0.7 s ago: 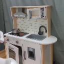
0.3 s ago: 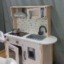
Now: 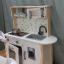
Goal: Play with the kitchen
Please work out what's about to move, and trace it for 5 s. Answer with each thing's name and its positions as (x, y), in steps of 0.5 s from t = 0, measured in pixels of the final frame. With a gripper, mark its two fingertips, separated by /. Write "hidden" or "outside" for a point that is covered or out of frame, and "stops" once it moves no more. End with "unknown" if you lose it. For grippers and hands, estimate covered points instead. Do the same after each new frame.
gripper: (7, 37)/(8, 40) (8, 38)/(9, 41) (9, 39)/(11, 41) (11, 40)/(13, 42) (13, 42)/(16, 43) (15, 43)/(16, 43) (16, 44)/(16, 44) (17, 45)/(17, 45) (17, 46)/(17, 46) (18, 47)/(18, 47) (16, 47)/(16, 47)

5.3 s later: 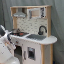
white toy oven door with window: (10, 56) (8, 56) (6, 56) (5, 56) (4, 56) (3, 56) stops
gripper: (14, 49)/(14, 49) (12, 50)/(12, 50) (10, 50)/(10, 50) (7, 51)/(7, 51) (3, 52)/(3, 52) (0, 52)/(0, 52) (0, 49)/(0, 53) (1, 48)/(1, 52) (3, 47)/(2, 51) (4, 45)/(2, 49) (4, 44)/(2, 48)

